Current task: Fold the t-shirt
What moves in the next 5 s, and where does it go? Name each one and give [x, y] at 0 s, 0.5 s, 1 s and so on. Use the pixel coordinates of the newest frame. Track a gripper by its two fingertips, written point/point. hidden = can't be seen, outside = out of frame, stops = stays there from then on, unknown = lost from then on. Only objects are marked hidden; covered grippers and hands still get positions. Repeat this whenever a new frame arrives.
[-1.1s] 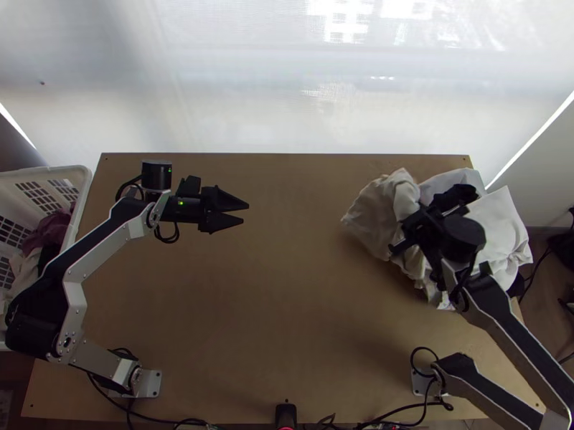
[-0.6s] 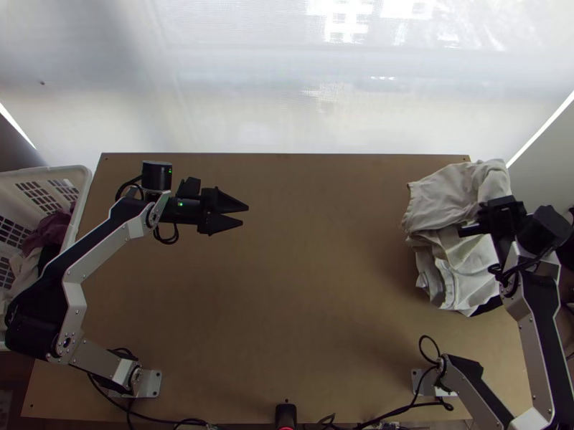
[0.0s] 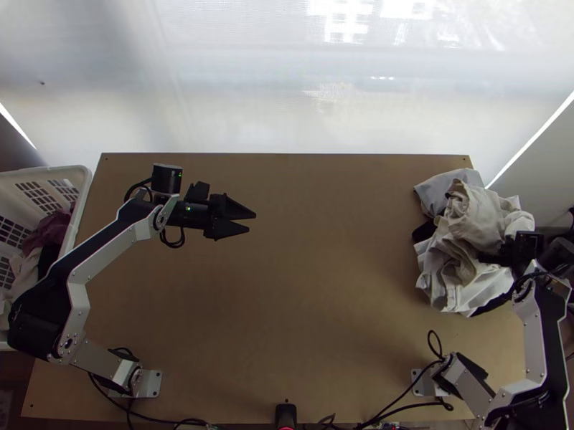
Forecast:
robot's left gripper: [248, 233]/[256, 218] [246, 236]/[254, 222] [242, 235]/[250, 222] [231, 238]/[241, 227] [216, 243]/[230, 236] [198, 235]/[215, 232] [138, 210]/[170, 215] [63, 242]/[102, 237] [62, 265]/[103, 260] [99, 256]/[138, 262] [125, 259]/[160, 270]
robot's right gripper: [510, 239]/[514, 239] [508, 243]/[547, 248] [542, 238]/outside [496, 221]/[538, 224] [456, 241]/[490, 241] [467, 211]/[510, 208] [431, 218]/[476, 203] [416, 234]/[458, 214] [433, 240]/[480, 225] [422, 262]/[464, 250] [405, 268]/[443, 255]

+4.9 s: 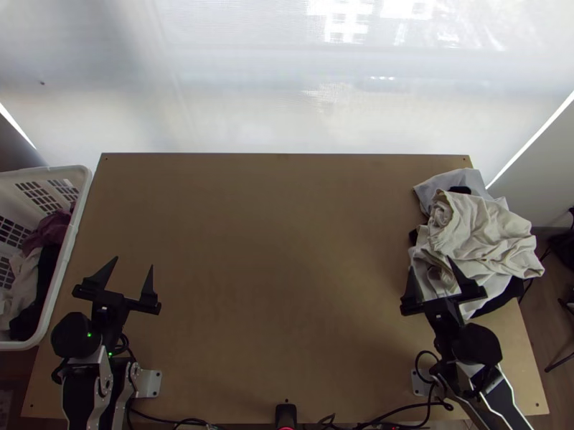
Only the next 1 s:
robot's left gripper: [120, 257]/[156, 267] [134, 263]/[167, 276] [136, 265]/[168, 278]

